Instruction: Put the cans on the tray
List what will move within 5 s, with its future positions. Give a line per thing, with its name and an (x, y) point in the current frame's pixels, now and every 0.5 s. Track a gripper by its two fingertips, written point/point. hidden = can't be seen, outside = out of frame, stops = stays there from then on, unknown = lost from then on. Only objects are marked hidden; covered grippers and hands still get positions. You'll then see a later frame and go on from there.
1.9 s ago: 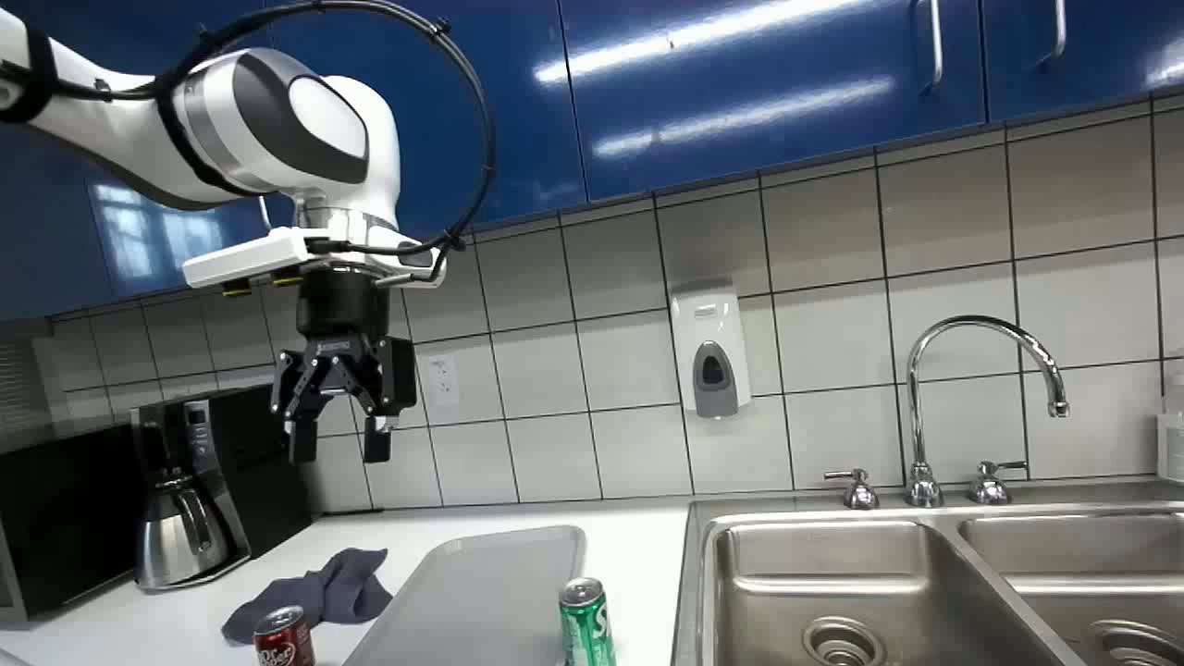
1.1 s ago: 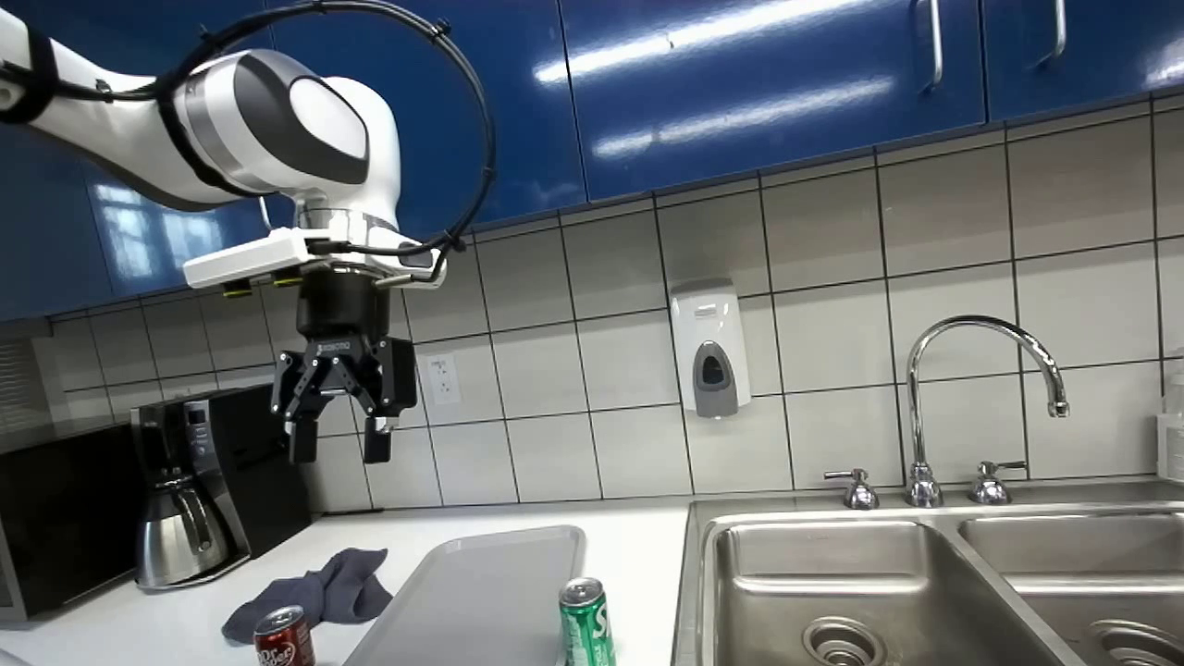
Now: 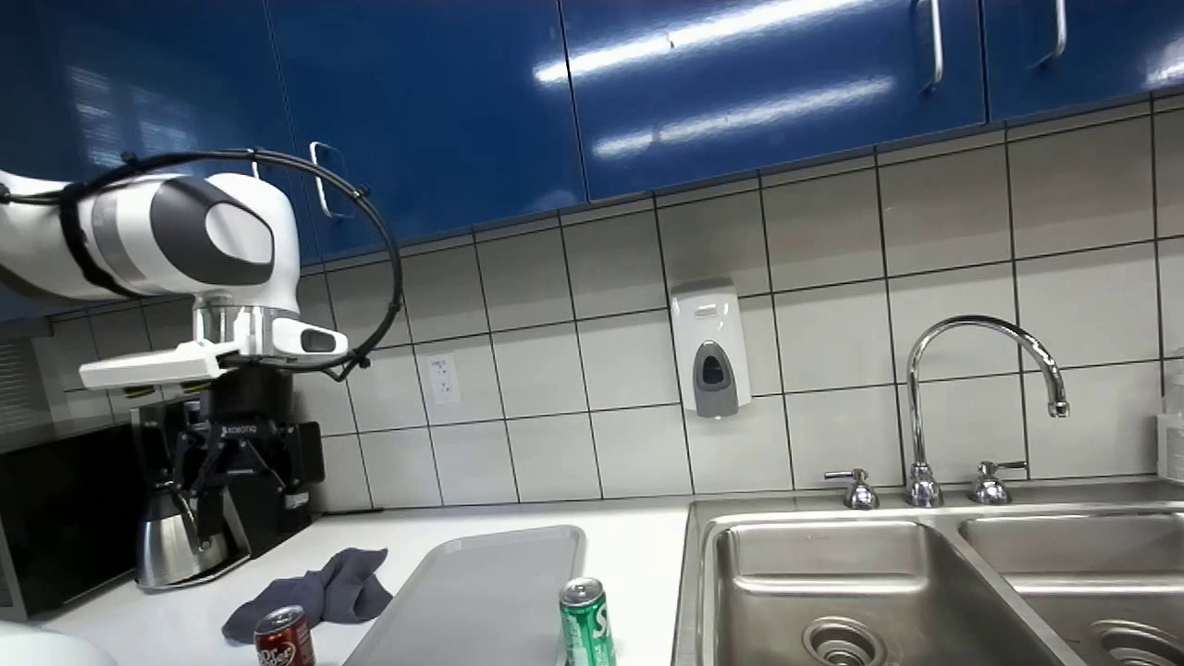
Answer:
gripper: (291, 531)/(215, 533) (279, 555)/(210, 554) (256, 579)/(186, 581) (264, 598)/(197, 603) (278, 611)/(213, 619) (301, 603)/(240, 611) (310, 607)/(250, 614) (312, 612)/(253, 618) (313, 624)/(254, 629) (309, 639)/(249, 645) (310, 642)/(250, 648)

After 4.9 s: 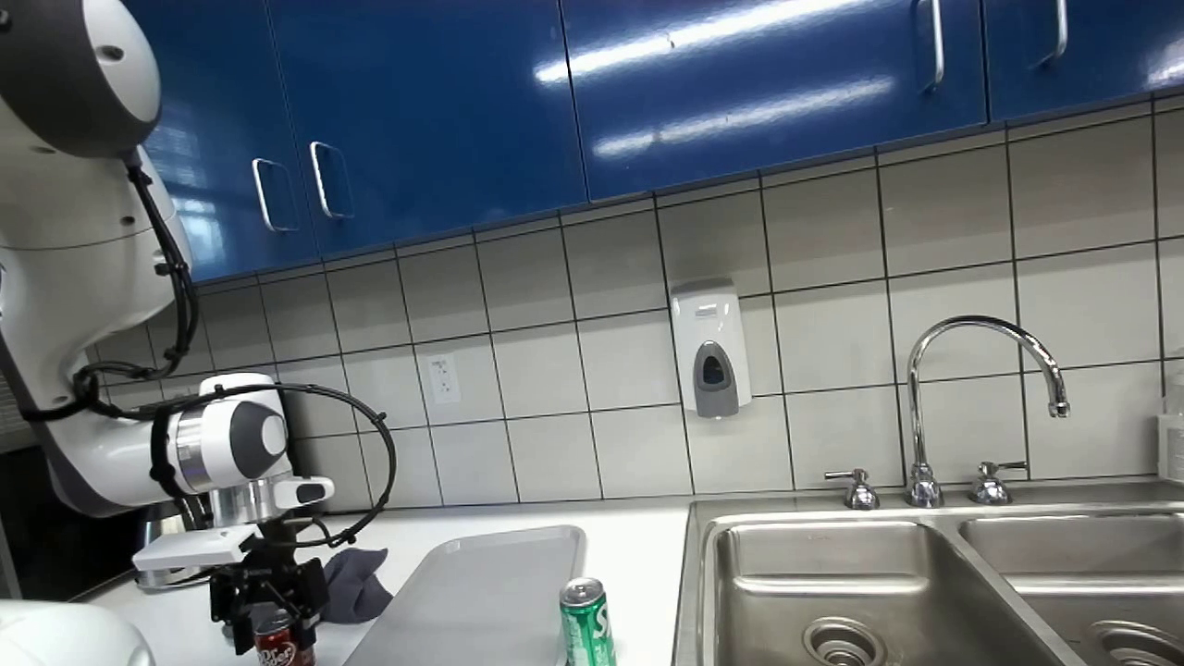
red Dr Pepper can: (287, 651) (287, 651) (286, 651) (289, 635) (321, 609) (373, 585) (426, 561) (455, 570) (460, 589) (463, 605) (464, 607)
gripper: (308, 642)/(248, 648) (314, 642)/(255, 648) (305, 649)/(265, 652) (305, 641)/(266, 643) (329, 586)/(294, 586) (394, 551)/(361, 552) (446, 544)/(413, 546) (473, 563)/(438, 565) (478, 580)/(443, 582) (478, 594)/(443, 596) (485, 590)/(435, 594)

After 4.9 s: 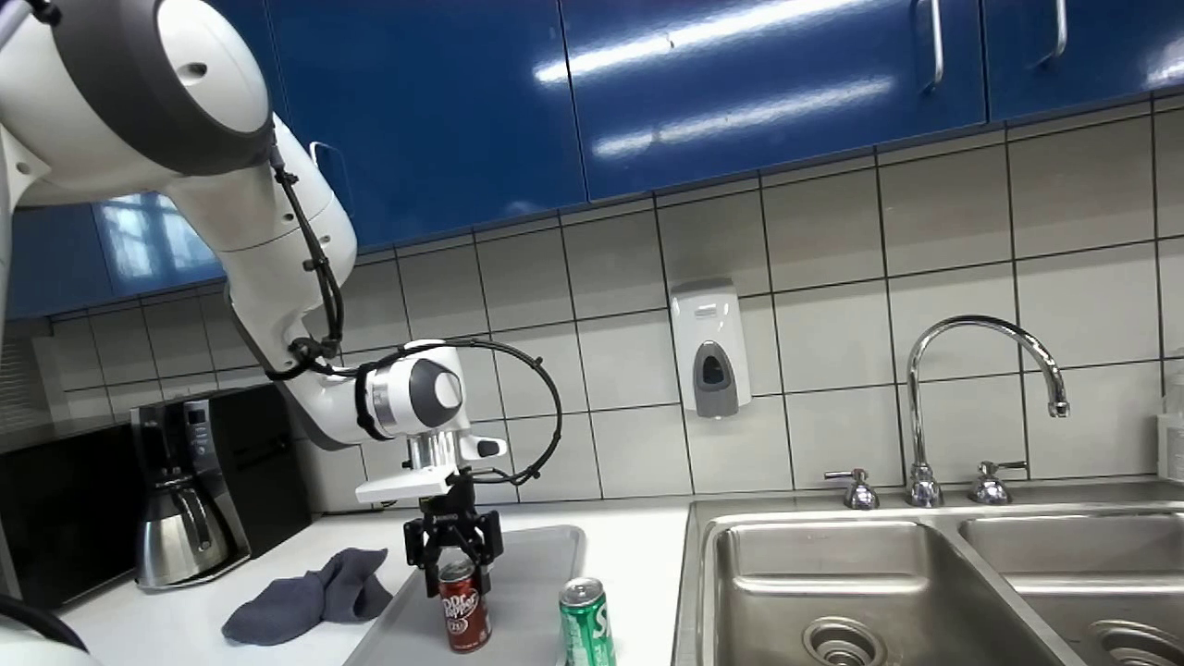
gripper: (484, 592)/(437, 595) (482, 561)/(426, 566) (496, 513)/(437, 519) (568, 498)/(507, 504) (601, 519)/(537, 525) (599, 551)/(532, 556) (606, 567)/(538, 572) (613, 594)/(546, 599) (622, 614)/(555, 618) (624, 617)/(557, 620) (624, 625)/(557, 628)

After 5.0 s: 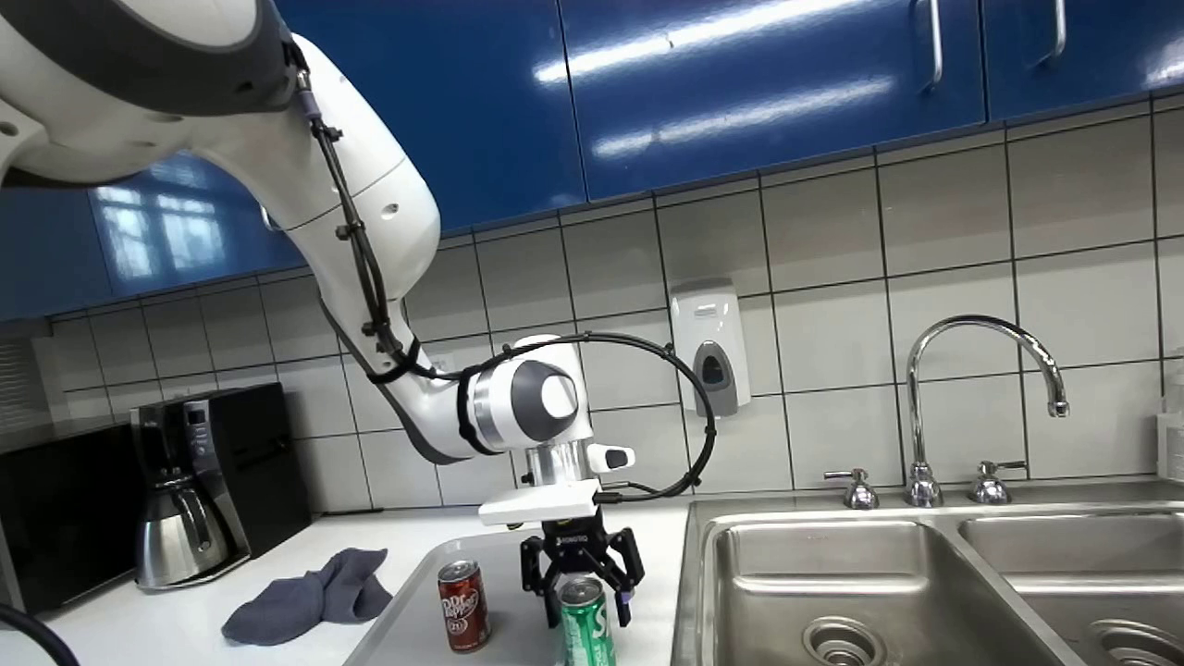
green Sprite can: (588, 631) (590, 631) (589, 624) (568, 572) (548, 534) (530, 549) (530, 567) (533, 570) stops
gripper: (624, 625)/(557, 628) (621, 631)/(561, 634) (612, 634)/(567, 636) (589, 572)/(547, 574) (567, 536)/(528, 539) (547, 548)/(509, 551) (548, 570)/(510, 573) (549, 569)/(511, 572) (551, 572)/(514, 576) (562, 565)/(506, 572) (560, 524)/(505, 532)

